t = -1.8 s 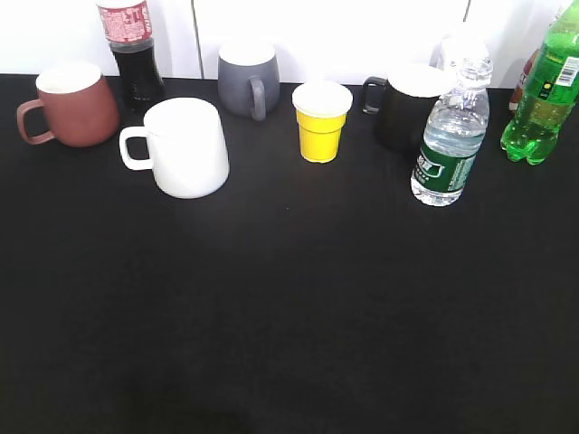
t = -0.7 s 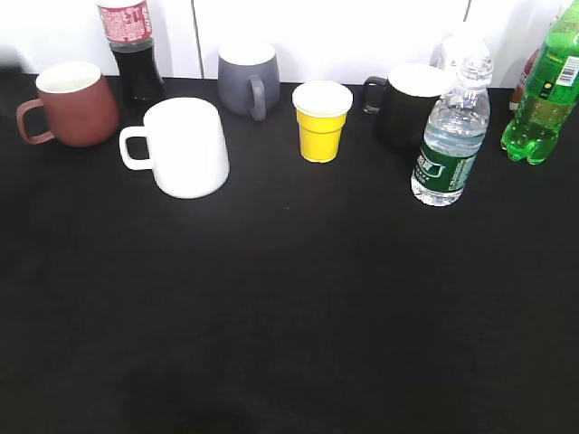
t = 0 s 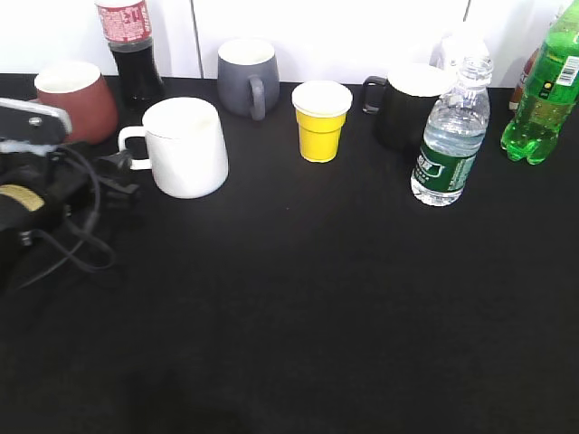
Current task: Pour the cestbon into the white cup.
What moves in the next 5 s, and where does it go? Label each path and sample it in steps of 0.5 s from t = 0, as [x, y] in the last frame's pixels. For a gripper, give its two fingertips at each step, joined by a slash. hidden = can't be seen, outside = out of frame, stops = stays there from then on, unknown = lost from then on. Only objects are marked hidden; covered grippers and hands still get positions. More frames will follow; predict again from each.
white mug: [182, 147] [187, 156] [192, 165] [231, 133] [233, 131] [233, 131] [233, 131] [233, 131] [301, 157] [387, 190] [405, 192]
clear Cestbon water bottle with green label: [451, 136] [451, 136] [451, 136] [451, 136] [451, 136] [451, 136] [451, 136] [454, 131] [471, 90] [490, 40] [486, 45]
robot's left gripper: [86, 152]/[124, 158] [128, 127]/[142, 130] [151, 137]/[153, 137] [201, 86]/[203, 88] [199, 80]/[202, 82] [199, 80]/[202, 82] [199, 80]/[202, 82] [199, 80]/[201, 82] [225, 105]/[228, 107] [370, 120]/[372, 122] [381, 121]/[383, 124]
robot's right gripper: outside outside outside outside outside outside [456, 180]/[500, 165] [413, 148]/[450, 132] [409, 140]/[435, 127] [448, 54]/outside [439, 56]/outside

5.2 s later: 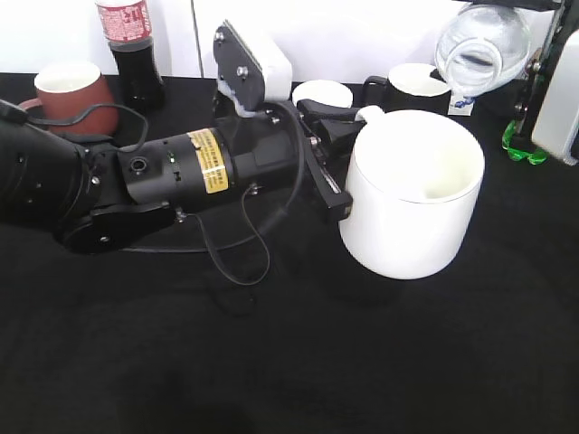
white mug: [411, 193] [415, 216] [415, 224] [414, 226] [401, 205] [328, 151] [183, 100] [196, 119] [200, 121] stops
clear Cestbon water bottle with green label: [483, 49] [482, 52] [482, 54] [481, 60] [482, 54] [481, 40] [473, 38] [474, 47] [472, 82] [471, 118] [474, 122]
robot's left gripper: [381, 122]/[384, 124] [391, 140]/[394, 142] [394, 146]/[396, 149] [394, 147]/[396, 150] [393, 148]/[395, 151] [289, 59]/[292, 61] [134, 65]/[137, 66] [167, 100]/[169, 100] [117, 148]/[135, 150] [61, 81]/[83, 87] [65, 96]/[87, 103]
robot's right gripper: [437, 65]/outside [438, 65]/[452, 1] [439, 64]/[452, 0] [440, 63]/[451, 0] [439, 60]/outside [428, 44]/[455, 7] [432, 19]/outside [433, 18]/outside outside [435, 137]/[466, 125] [456, 162]/[504, 152]

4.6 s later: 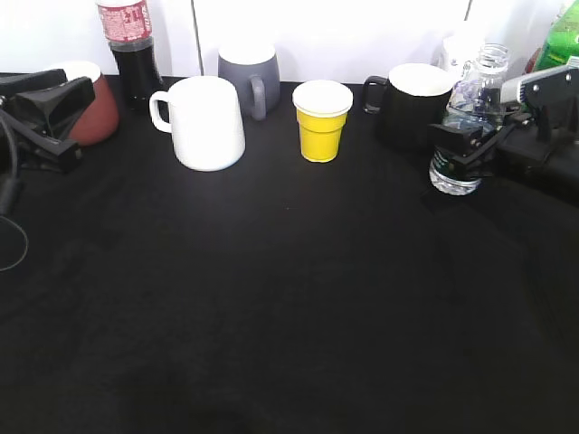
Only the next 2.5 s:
robot's left gripper: [61, 81]/[84, 87] [66, 105]/[88, 111] [39, 158]/[64, 159] outside stops
robot's right gripper: [434, 137]/[465, 126] [469, 172]/[518, 161] [577, 181]/outside outside stops

